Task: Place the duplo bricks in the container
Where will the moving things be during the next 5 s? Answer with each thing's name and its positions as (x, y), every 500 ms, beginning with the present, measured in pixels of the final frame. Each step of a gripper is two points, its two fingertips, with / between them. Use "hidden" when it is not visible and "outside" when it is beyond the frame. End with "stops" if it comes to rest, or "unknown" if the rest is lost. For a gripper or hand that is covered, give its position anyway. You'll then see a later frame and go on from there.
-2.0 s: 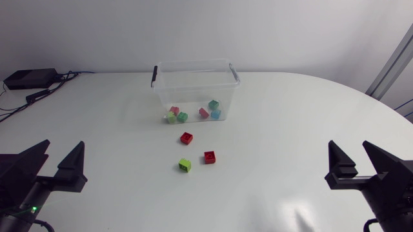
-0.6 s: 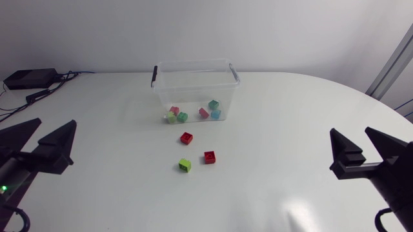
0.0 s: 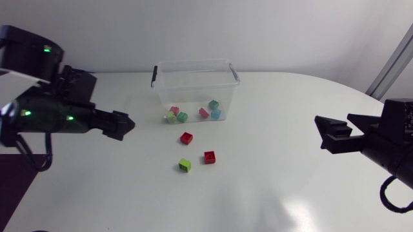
lime green duplo brick: (185, 166) (185, 166) (185, 166) (185, 166) (183, 162) (180, 160) (177, 161) (174, 163) (174, 140) (176, 101) (178, 62)
robot's left gripper: (110, 124)/(137, 132) (147, 146)/(170, 157) (170, 155)/(190, 168) (175, 164)/(190, 175) (183, 163)/(189, 168) (175, 146)/(183, 151) (171, 158)/(178, 163) (168, 164)/(179, 172) (167, 168)/(175, 173) (165, 97)/(173, 101) (173, 64)/(181, 67)
robot's right gripper: (313, 119)/(347, 118) (294, 130)/(325, 127) (275, 140)/(302, 135) (266, 143)/(292, 137) (257, 141)/(281, 135) (254, 144)/(279, 137) (254, 145)/(278, 138) (254, 146)/(279, 139) (255, 147)/(279, 139) (250, 148)/(275, 139) (240, 152)/(264, 142)

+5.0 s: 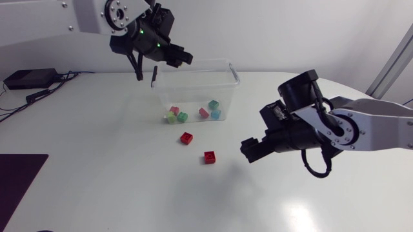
lime green duplo brick: (178, 62) (182, 92) (202, 101) hidden hidden (206, 101) stops
red duplo brick: (210, 157) (210, 157) (210, 157) (210, 157) (212, 155) (225, 140) (236, 112) (236, 89) (229, 75) (216, 74) (195, 94)
red duplo brick: (187, 138) (187, 138) (187, 138) (187, 138) (187, 138) (187, 138) (186, 138) (186, 139) hidden hidden (165, 49)
robot's left gripper: (173, 64)/(181, 67) (175, 75)/(186, 78) (148, 41)/(175, 47) (130, 86)/(156, 99) (129, 120)/(151, 137) (153, 138)/(171, 154) (172, 139)/(189, 152) (180, 139)/(196, 150) (186, 142)/(192, 146) (173, 120)/(180, 125) (157, 77)/(166, 80)
robot's right gripper: (240, 152)/(264, 142) (227, 159)/(250, 147) (207, 161)/(229, 149) (198, 161)/(220, 151) (205, 161)/(215, 156) (221, 137)/(230, 134) (232, 120)/(241, 118) (234, 83)/(244, 81) (227, 64)/(236, 63) (218, 65)/(226, 65) (212, 70)/(233, 67)

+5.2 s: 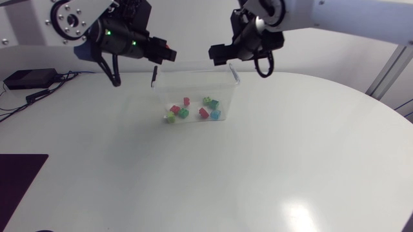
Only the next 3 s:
red duplo brick: (187, 102) (189, 105) (195, 106) stops
red duplo brick: (165, 49) (181, 102) stops
robot's left gripper: (159, 57)/(168, 60) (165, 66)/(185, 73) (111, 38)/(146, 50) (33, 41)/(79, 55) (3, 73)/(55, 87) (3, 106)/(54, 118) (32, 129)/(75, 135)
robot's right gripper: (219, 64)/(244, 60) (246, 87)/(278, 79) (278, 85)/(314, 77) (308, 92)/(348, 84) (342, 107)/(388, 99) (362, 123)/(412, 119) (341, 135)/(384, 133)

